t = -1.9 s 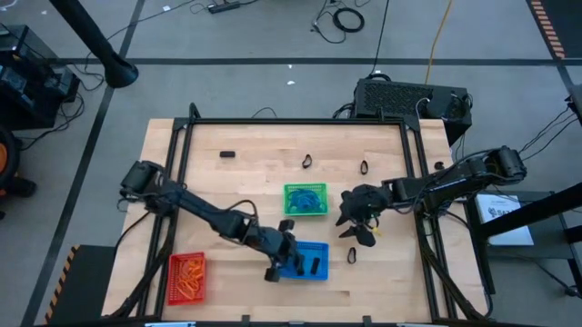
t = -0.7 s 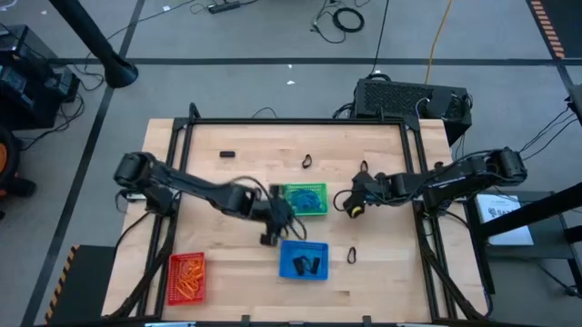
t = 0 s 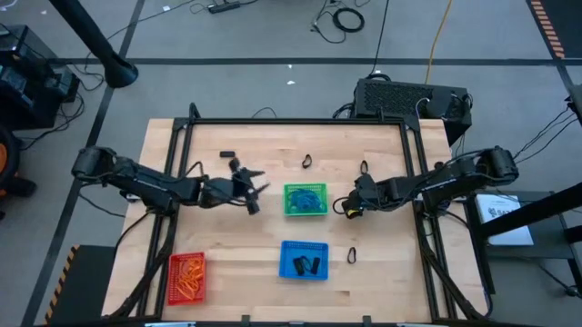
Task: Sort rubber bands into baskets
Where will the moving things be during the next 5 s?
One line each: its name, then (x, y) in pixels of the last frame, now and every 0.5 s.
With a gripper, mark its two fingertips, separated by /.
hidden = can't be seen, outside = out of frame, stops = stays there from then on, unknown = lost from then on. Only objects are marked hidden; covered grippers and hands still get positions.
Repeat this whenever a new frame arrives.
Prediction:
wide black rubber band: hidden hidden (314, 233) (306, 247) (297, 261) (294, 258) (291, 253) stops
robot's right gripper: (353, 202)/(362, 198) (351, 203)/(352, 203) (323, 214)/(323, 214) (306, 262)/(306, 262) (301, 262)/(300, 259) (304, 265)/(300, 254) (331, 195)/(335, 185) (356, 165)/(363, 160) (361, 170)/(369, 165) (361, 173)/(367, 169) (351, 174)/(351, 174)

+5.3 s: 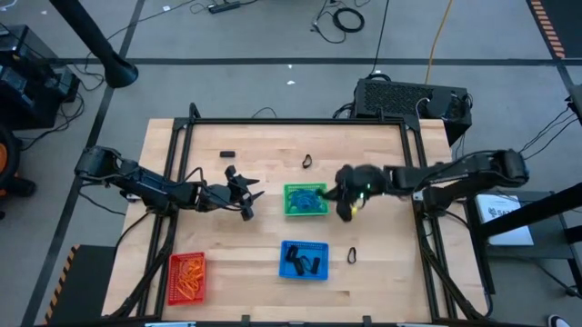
wide black rubber band: (227, 154) hidden hidden hidden hidden hidden hidden hidden (272, 230) (276, 242) (278, 241)
robot's left gripper: (260, 181)/(264, 192) (257, 183)/(261, 193) (230, 152)/(238, 160) (219, 147)/(226, 155) (225, 148)/(229, 157) (227, 148)/(229, 158) (230, 152)/(230, 153) (256, 186)/(256, 186) (271, 236)/(271, 236) (276, 245)/(276, 245) (277, 243)/(277, 244)
robot's right gripper: (324, 194)/(324, 194) (310, 246)/(310, 246) (310, 254)/(309, 253) (312, 259)/(309, 252) (318, 259)/(312, 247) (321, 250)/(315, 238) (319, 250)/(313, 238) (305, 239)/(301, 226) (280, 243)/(278, 229) (277, 253)/(273, 239) (275, 242)/(275, 241)

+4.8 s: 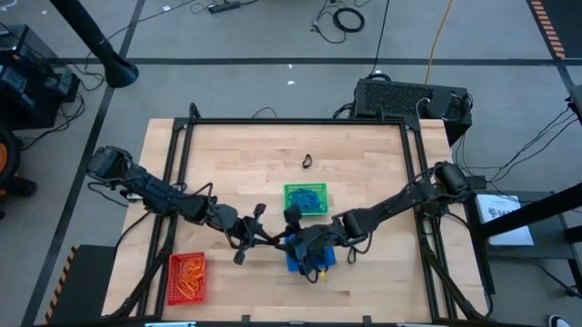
wide black rubber band: (277, 242) (280, 240) hidden hidden (314, 261) stops
robot's left gripper: (276, 245)/(276, 245) (278, 234)/(276, 242) (278, 209)/(277, 223) (277, 200)/(278, 214) (276, 200)/(277, 214) (267, 209)/(269, 222) stops
robot's right gripper: (275, 246)/(273, 238) (281, 245)/(281, 245) (309, 254)/(309, 254) (313, 261)/(310, 251) (308, 206)/(309, 196) (309, 160)/(314, 154) (307, 165)/(312, 159) (308, 165)/(308, 165) (305, 163)/(306, 162) (306, 166)/(313, 156) (311, 165)/(312, 162)

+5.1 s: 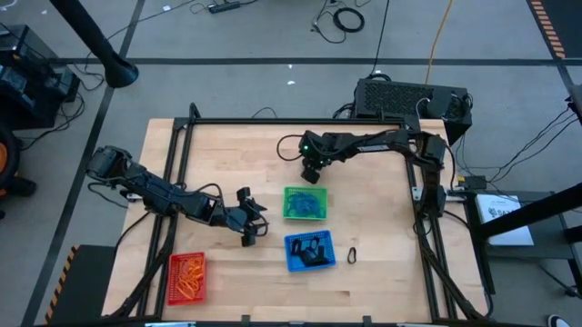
robot's right gripper: (312, 163)/(312, 162) (307, 167)/(307, 167) (304, 155)/(309, 149) (302, 159)/(312, 149) (305, 164)/(311, 157) (300, 180)/(300, 180) (303, 235)/(303, 235) (308, 255)/(307, 248) (312, 257)/(312, 246) (316, 256)/(312, 245) (314, 256)/(309, 242)

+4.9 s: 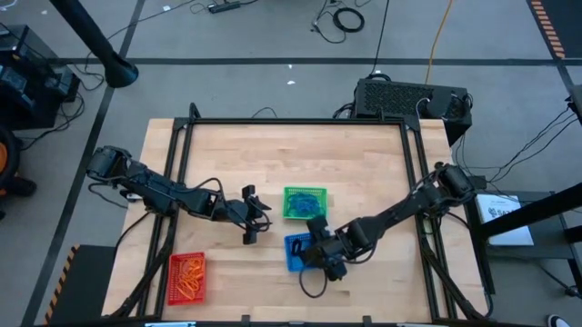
black rubber band loop: (352, 255) (352, 255) hidden hidden hidden hidden hidden hidden hidden hidden (299, 251)
robot's left gripper: (272, 209)/(272, 223) (271, 209)/(272, 223) (271, 209)/(272, 223) (271, 210)/(271, 224) (271, 210)/(271, 224) (271, 210)/(271, 224) (272, 213)/(272, 226) (275, 214)/(275, 227) (278, 221)/(277, 235) (277, 227)/(275, 241) (277, 228)/(275, 242)
robot's right gripper: (314, 256)/(310, 244) (311, 260)/(304, 240) (349, 256)/(352, 236) (353, 256)/(356, 238) (355, 246)/(355, 245) (350, 244)/(351, 242) (345, 258)/(349, 241) (349, 261)/(354, 243) (356, 251)/(356, 251) (320, 251)/(320, 250) (302, 254)/(302, 251)

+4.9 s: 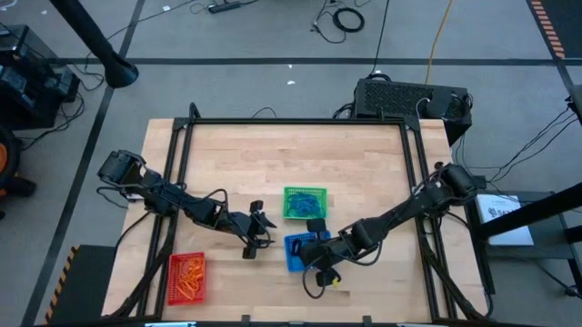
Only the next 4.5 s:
robot's left gripper: (277, 228)/(275, 242) (276, 228)/(274, 242) (275, 209)/(274, 224) (255, 179)/(256, 194) (230, 160)/(235, 173) (229, 166)/(233, 178) stops
robot's right gripper: (303, 255)/(303, 254) (302, 250)/(302, 241) (319, 230)/(318, 219) (347, 208)/(347, 198) (359, 198)/(359, 193) (358, 200)/(358, 197) (358, 192)/(358, 190) (358, 201)/(358, 198) stops

